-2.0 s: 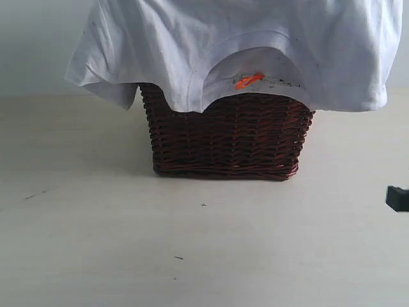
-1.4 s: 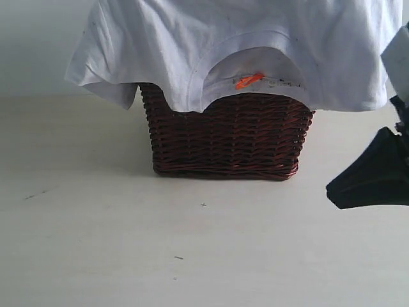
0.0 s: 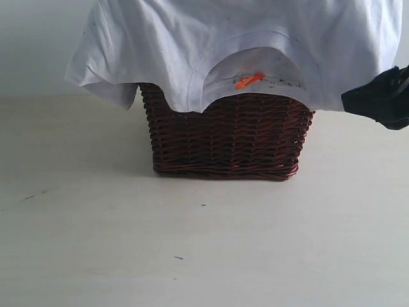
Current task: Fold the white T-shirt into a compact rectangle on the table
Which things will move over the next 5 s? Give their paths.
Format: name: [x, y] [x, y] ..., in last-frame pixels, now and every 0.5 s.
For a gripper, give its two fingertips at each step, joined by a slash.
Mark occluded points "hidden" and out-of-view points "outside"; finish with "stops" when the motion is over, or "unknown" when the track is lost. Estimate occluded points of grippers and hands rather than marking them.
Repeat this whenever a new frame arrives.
white T-shirt with red lettering: [236, 48] [213, 43] [191, 39] [178, 37] [214, 42] [328, 72] [337, 131] hidden [372, 259] hidden [222, 111]
dark red wicker basket with lace trim: [234, 86] [234, 86] [234, 86] [236, 86] [246, 89] stops
robot's right gripper: [346, 96]/[390, 79] [363, 90]/[366, 89] outside outside stops

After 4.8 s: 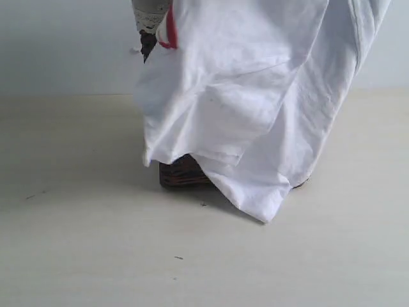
white T-shirt with red lettering: [256, 93] [173, 138] [73, 96] [177, 160] [194, 175] [189, 178] [173, 221] [165, 233] [160, 242] stops
dark red wicker basket with lace trim: [247, 88] [247, 88] [247, 88] [247, 88] [242, 86] [237, 83] stops
robot's right gripper: outside outside outside outside outside outside outside [301, 215]/[297, 197] [299, 239]/[299, 238] [320, 293]/[320, 292] [285, 226]/[285, 225]

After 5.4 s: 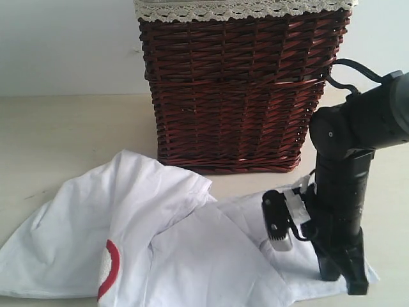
white T-shirt with red lettering: [167, 244] [169, 246] [178, 247] [178, 247] [185, 239] [196, 226] [196, 225] [191, 229] [189, 232] [186, 233] [184, 235]
robot's right gripper: [325, 276]/[325, 276] [338, 301]/[338, 300] [271, 293]/[267, 262] [253, 293]/[253, 286] [240, 220]/[240, 219] [291, 89]/[292, 88] [289, 132]/[300, 111] [309, 165]/[314, 150] [328, 262]/[327, 259] outside [321, 288]/[321, 288]

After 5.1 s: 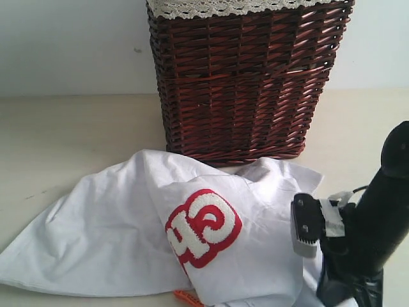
white T-shirt with red lettering: [184, 235] [188, 237] [190, 238] [190, 238] [190, 238] [190, 238] [191, 238] [193, 239] stops
dark red wicker basket with lace trim: [243, 76] [243, 76] [242, 75] [237, 73] [234, 71] [239, 74] stops
robot's right gripper: [322, 304]/[322, 304] [326, 259]/[326, 259] [232, 106]/[232, 106] [217, 87]/[217, 87] [215, 67]/[215, 67] [229, 86]/[229, 86] [289, 185]/[289, 185] [295, 158]/[295, 158] [314, 112]/[314, 112] [335, 301]/[335, 301] outside

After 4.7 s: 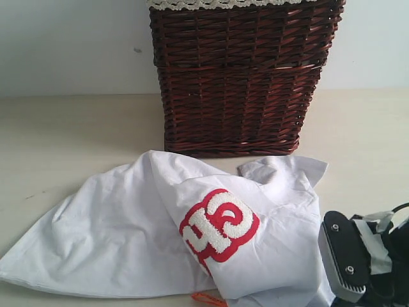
white T-shirt with red lettering: [194, 237] [194, 237] [194, 237] [194, 237] [193, 238] [195, 253] [195, 256] [196, 257] [197, 256] [210, 247] [231, 231]
robot's right gripper: outside outside outside outside/[316, 306] outside outside outside [349, 233]/[369, 202] [347, 253]/[367, 226] [351, 229]/[354, 225] [377, 110]/[381, 108]

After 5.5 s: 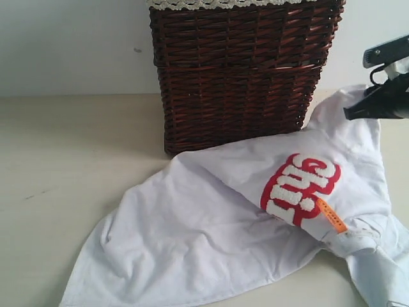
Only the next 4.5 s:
white T-shirt with red lettering: [252, 216] [248, 220] [247, 223] [257, 216] [253, 220] [242, 231] [231, 242] [227, 247] stops
robot's right gripper: [364, 99]/[387, 92] [311, 218]/[308, 184] [293, 275]/[279, 237] [314, 264]/[296, 229] [322, 272]/[305, 243] [322, 250]/[321, 248] [277, 271]/[276, 270] [239, 260]/[239, 258] [225, 236]/[223, 222] [275, 199]/[269, 155]

